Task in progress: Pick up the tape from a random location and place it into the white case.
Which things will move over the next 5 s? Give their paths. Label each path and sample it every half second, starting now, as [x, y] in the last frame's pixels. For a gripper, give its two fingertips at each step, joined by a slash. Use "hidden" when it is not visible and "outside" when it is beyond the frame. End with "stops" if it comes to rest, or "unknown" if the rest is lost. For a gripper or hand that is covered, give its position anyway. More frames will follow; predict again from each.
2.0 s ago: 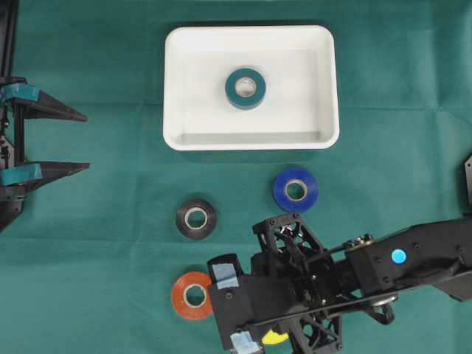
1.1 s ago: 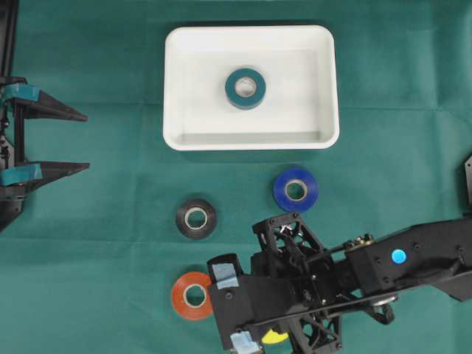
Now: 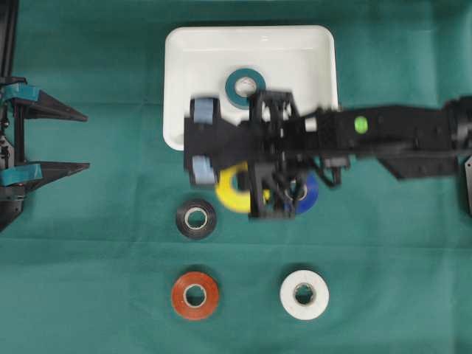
yellow tape roll: [242, 187] [247, 84] [262, 47] [299, 54] [312, 58] [312, 58] [311, 58] [307, 60] [298, 69] [291, 89] [289, 97]
right gripper: [242, 161]/[243, 178] [252, 59]/[249, 76] [269, 22]/[265, 39] [306, 30]/[301, 46] [320, 33]/[315, 49] [320, 33]/[315, 49] [320, 33]/[314, 49] [315, 36]/[310, 52] [305, 46]/[300, 62] [296, 69]/[291, 83] [294, 77]/[289, 91]

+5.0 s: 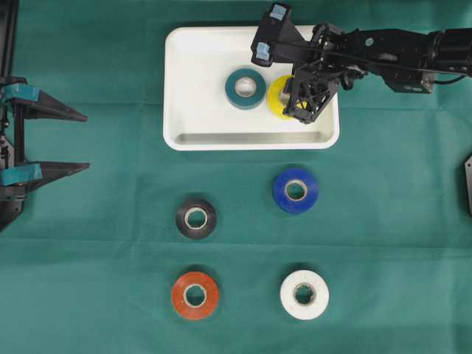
right gripper: [294, 77]/[289, 91] [295, 76]/[288, 93] [297, 74]/[284, 96] [302, 68]/[287, 94] [306, 59]/[290, 92] [310, 50]/[293, 90] [304, 66]/[289, 112] [294, 87]/[283, 138] [338, 84]/[330, 135] [391, 82]/[384, 135] [398, 109]/[393, 156]

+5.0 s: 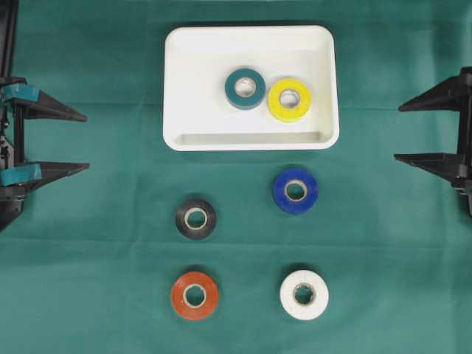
left gripper: [88, 119]/[90, 165] [88, 119]/[90, 165] [89, 142]/[85, 190] [87, 188]/[72, 237] [97, 200]/[80, 249] [153, 221]/[137, 271] [197, 235]/[181, 286] [210, 241]/[195, 292] [212, 244]/[197, 296] stops

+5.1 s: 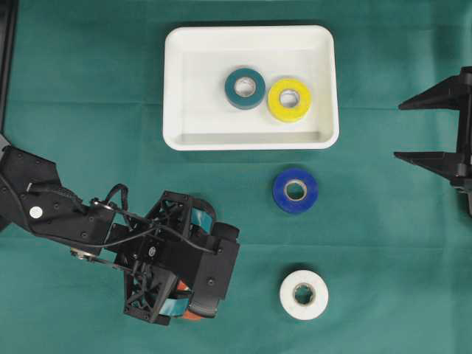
red tape roll: [195, 296] [195, 296] [195, 296] [194, 294] [193, 291] [192, 289] [189, 291] [182, 293] [173, 294] [166, 295] [166, 295]
left gripper: [211, 247]/[195, 299] [211, 248]/[195, 299] [209, 253]/[196, 299] [205, 259]/[195, 294] [200, 265]/[194, 285] [198, 268]/[194, 281] [195, 269]/[191, 283] [189, 269]/[184, 284] [181, 268]/[176, 284] [175, 268]/[170, 285] [175, 268]/[170, 285]

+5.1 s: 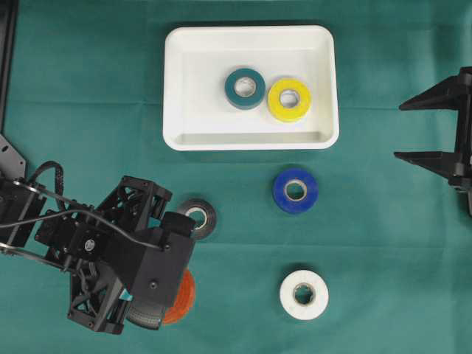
red tape roll: [166, 295] [167, 292] [184, 215] [168, 153] [151, 92] [145, 43] [182, 43] [196, 44] [195, 44] [197, 53] [201, 67]
left gripper: [175, 268]/[170, 285] [176, 265]/[171, 282] [188, 188]/[186, 206] [172, 127]/[169, 145] [155, 67]/[152, 84] [149, 18]/[146, 35] [183, 19]/[181, 35] [197, 19]/[194, 36] [196, 20]/[194, 36] [198, 29]/[196, 45] [202, 45]/[200, 60]

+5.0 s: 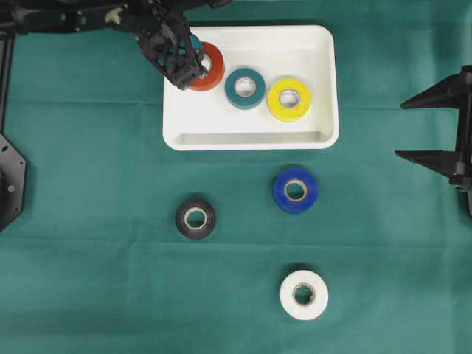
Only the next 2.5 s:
red tape roll: [201, 66] [200, 86] [200, 91] [202, 99] stops
left gripper: [202, 44]/[200, 60] [203, 67]/[200, 81] [203, 72]/[200, 86] [209, 82]/[201, 97] [209, 77]/[198, 93] [207, 73]/[192, 88]

